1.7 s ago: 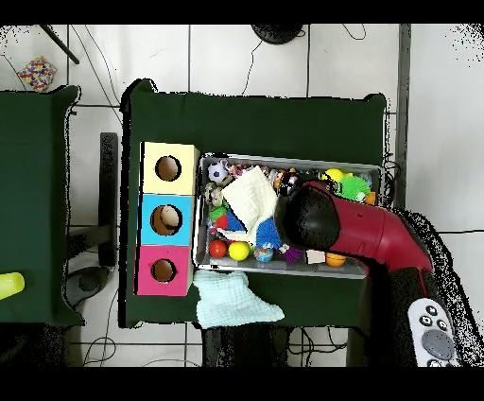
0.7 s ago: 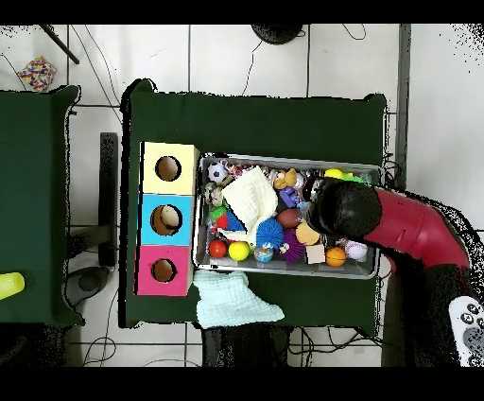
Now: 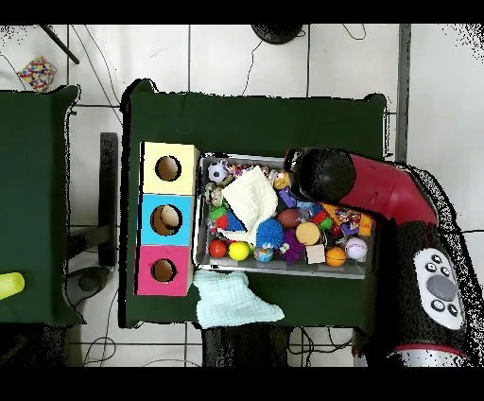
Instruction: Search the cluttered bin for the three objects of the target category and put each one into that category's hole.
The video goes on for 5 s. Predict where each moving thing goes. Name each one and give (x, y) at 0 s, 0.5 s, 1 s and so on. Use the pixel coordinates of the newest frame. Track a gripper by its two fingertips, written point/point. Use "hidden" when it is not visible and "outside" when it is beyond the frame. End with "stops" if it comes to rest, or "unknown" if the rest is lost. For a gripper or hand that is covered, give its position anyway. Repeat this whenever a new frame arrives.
gripper: (296, 157)/(312, 160) (267, 138)/(283, 140) (269, 130)/(284, 133) (281, 131)/(296, 134) (289, 118)/(305, 121) (296, 118)/(312, 122) (294, 144)/(310, 148) (288, 163)/(303, 166) (284, 165)/(298, 168) (280, 171)/(294, 174) (280, 172)/(294, 175)

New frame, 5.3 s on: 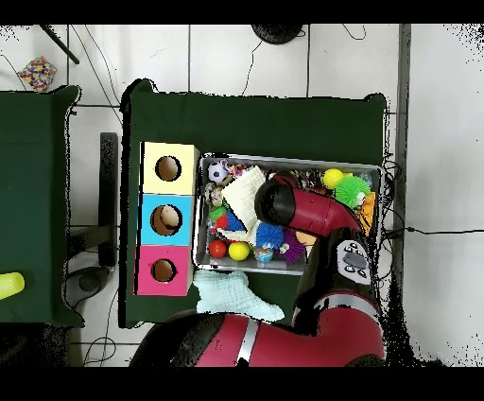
gripper: (283, 174)/(297, 176) (284, 176)/(298, 179) (285, 179)/(299, 182) (287, 181)/(301, 185) (286, 183)/(299, 187) (291, 187)/(291, 187) (287, 195)/(287, 195) (278, 203)/(278, 203) (277, 202)/(277, 202) (292, 180)/(292, 180) (306, 166)/(306, 166)

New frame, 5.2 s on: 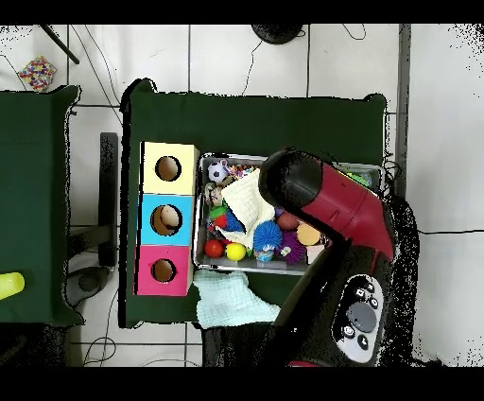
gripper: (311, 161)/(311, 161) (300, 167)/(309, 172) (296, 161)/(309, 170) (296, 156)/(308, 167) (294, 153)/(305, 165) (285, 156)/(293, 169) (270, 159)/(276, 173) (267, 162)/(272, 176) (275, 173)/(279, 187) (286, 186)/(289, 200) (285, 188)/(288, 202)

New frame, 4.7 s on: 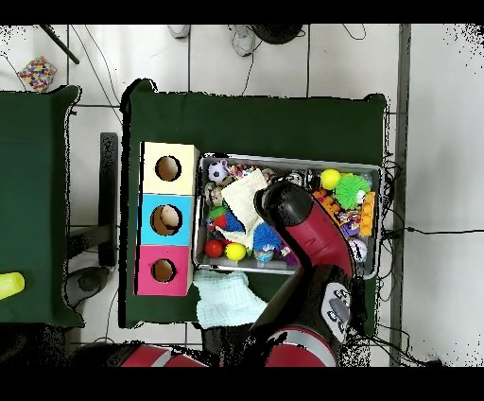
gripper: (286, 187)/(289, 201) (284, 187)/(287, 202) (269, 182)/(272, 195) (265, 183)/(267, 197) (263, 186)/(266, 199) (257, 199)/(261, 213) (258, 209)/(264, 223) (284, 184)/(289, 199) (301, 184)/(305, 199) (304, 178)/(309, 193) (298, 171)/(302, 185)

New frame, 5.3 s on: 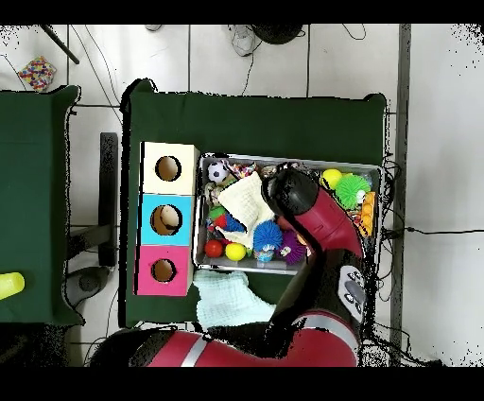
gripper: (291, 173)/(295, 187) (278, 186)/(281, 200) (274, 190)/(277, 203) (274, 191)/(277, 204) (272, 189)/(276, 202) (272, 188)/(276, 201) (274, 193)/(274, 193) (275, 194)/(275, 194) (278, 201)/(278, 201) (285, 198)/(285, 198) (296, 184)/(296, 184)

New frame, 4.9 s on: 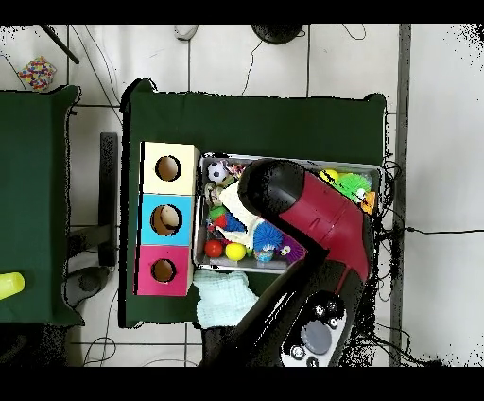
small brown plush bear: hidden hidden hidden hidden (236, 206) (207, 219) (179, 227) (190, 236) (206, 247) (197, 259) (194, 263)
gripper: (295, 185)/(295, 185) (291, 181)/(291, 181) (278, 185)/(278, 185) (257, 197)/(257, 197) (227, 208)/(227, 208) (195, 223)/(195, 223) (171, 230)/(171, 230) (186, 240)/(186, 240) (201, 251)/(201, 251) (193, 261)/(193, 261) (184, 269)/(184, 269)

